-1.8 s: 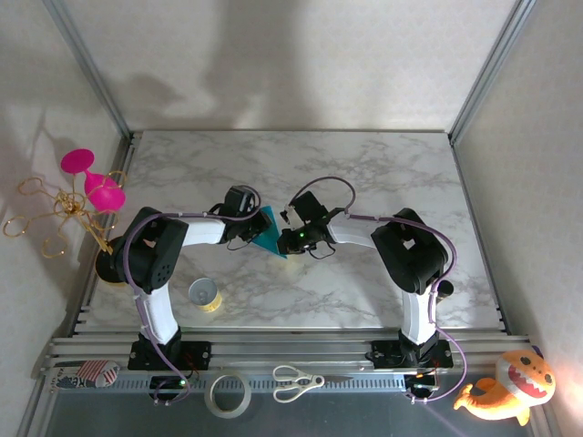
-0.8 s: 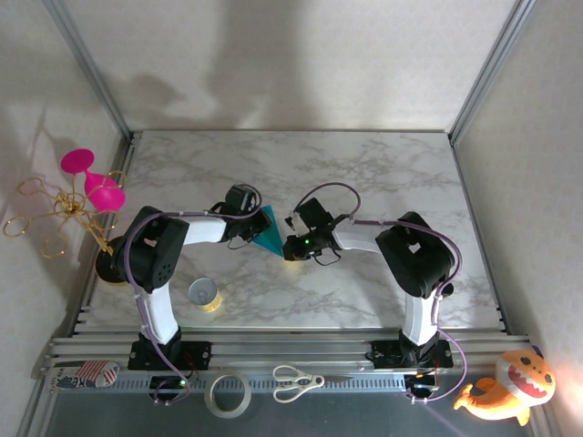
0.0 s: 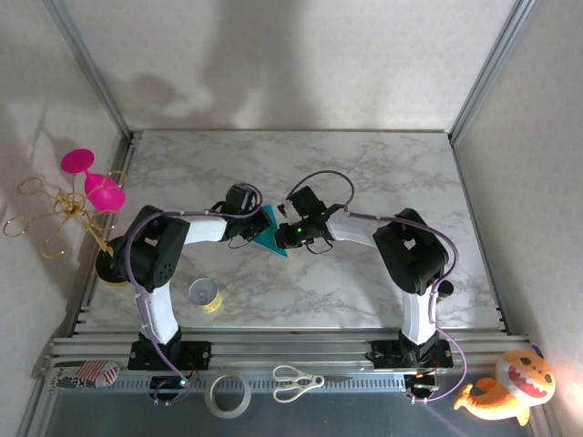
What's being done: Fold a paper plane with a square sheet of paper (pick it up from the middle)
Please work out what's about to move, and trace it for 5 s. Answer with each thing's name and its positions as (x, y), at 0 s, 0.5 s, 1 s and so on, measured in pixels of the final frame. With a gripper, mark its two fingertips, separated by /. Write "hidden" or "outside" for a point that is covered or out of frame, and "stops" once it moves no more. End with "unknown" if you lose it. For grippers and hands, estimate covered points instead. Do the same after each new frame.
robot's left gripper: (267, 225)/(269, 224) (266, 225)/(270, 222) (271, 234)/(272, 233) (273, 236)/(275, 235) (271, 232)/(272, 231) (268, 226)/(270, 225) (260, 213)/(263, 211) (256, 212)/(259, 210) (244, 201)/(247, 199) (269, 220)/(271, 219) (267, 222)/(268, 221)
robot's right gripper: (277, 244)/(278, 244) (281, 247)/(281, 247) (281, 248)/(281, 248) (281, 248)/(281, 248) (281, 249)/(282, 249) (283, 250)/(283, 250) (283, 250)/(283, 250) (284, 250)/(284, 250) (286, 250)/(287, 249) (288, 251)/(289, 251) (285, 244)/(285, 244)

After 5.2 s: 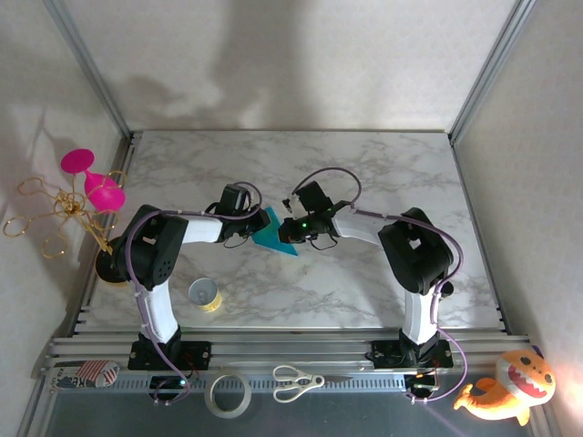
robot's left gripper: (266, 221)/(268, 220) (266, 221)/(268, 220) (272, 227)/(274, 225) (272, 231)/(274, 230) (271, 231)/(272, 230) (271, 231)/(272, 230) (271, 231)/(272, 230) (265, 227)/(269, 225) (238, 209)/(243, 206) (241, 211)/(249, 203) (246, 224)/(255, 213)
robot's right gripper: (280, 239)/(280, 239) (279, 245)/(279, 245) (279, 246)/(280, 246) (279, 245)/(279, 245) (281, 244)/(281, 244) (297, 260)/(297, 260) (284, 241)/(285, 241) (286, 245)/(287, 245) (286, 244)/(287, 244) (279, 224)/(287, 224) (275, 218)/(283, 218)

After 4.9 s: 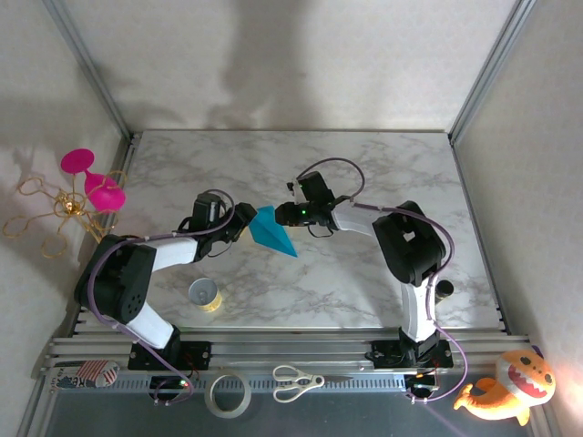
teal folded paper: (269, 231) (269, 230) (268, 212) (265, 209) (260, 206) (246, 199) (232, 192) (242, 200) (249, 202) (254, 208) (259, 212)
robot's left gripper: (247, 224)/(255, 213) (246, 225)/(255, 212) (243, 218)/(253, 202) (261, 206)/(264, 196) (265, 201)/(265, 199) (266, 194)/(266, 194) (247, 187)/(247, 187) (246, 201)/(247, 202) (250, 207)/(254, 209) (263, 211)/(273, 213) (276, 221)/(289, 219)
robot's right gripper: (277, 218)/(285, 218) (274, 221)/(276, 221) (272, 202)/(272, 202) (268, 200)/(269, 200) (270, 198)/(270, 198) (298, 182)/(306, 187) (328, 184)/(349, 190) (335, 191)/(356, 197) (337, 196)/(358, 203) (342, 194)/(362, 203) (341, 194)/(359, 204)

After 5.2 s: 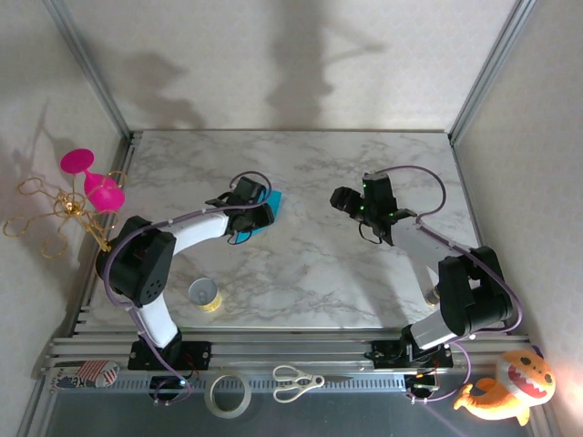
teal folded paper: (261, 213) (256, 212) (281, 218) (297, 225) (300, 227) (300, 227) (299, 227) (300, 225) (307, 221) stops
robot's left gripper: (256, 221)/(269, 217) (246, 219)/(259, 213) (273, 226)/(281, 223) (289, 235)/(294, 232) (289, 235)/(294, 232) (289, 235)/(294, 232) (289, 235)/(294, 232) (285, 229)/(294, 225) (288, 232)/(305, 241) (297, 236)/(309, 247) (299, 237)/(305, 243)
robot's right gripper: (336, 198)/(354, 207) (332, 201)/(349, 210) (327, 202)/(342, 212) (313, 228)/(320, 239) (305, 235)/(311, 243) (304, 232)/(308, 238) (305, 229)/(308, 234) (306, 232)/(306, 232) (317, 228)/(317, 229) stops

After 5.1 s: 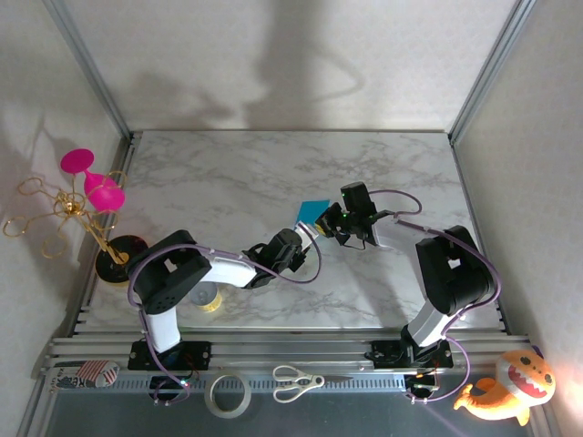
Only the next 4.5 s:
robot's left gripper: (299, 237)/(305, 242) (302, 241)/(302, 241) (301, 242)/(301, 242) (305, 241)/(305, 241) (308, 241)/(309, 241) (307, 246)/(307, 246) (306, 247)/(308, 247) (305, 247)/(309, 247) stops
robot's right gripper: (317, 225)/(317, 226) (314, 219)/(322, 231) (329, 206)/(342, 221) (328, 215)/(343, 223) (323, 227)/(335, 231) (317, 225)/(331, 228) (315, 225)/(330, 229) stops

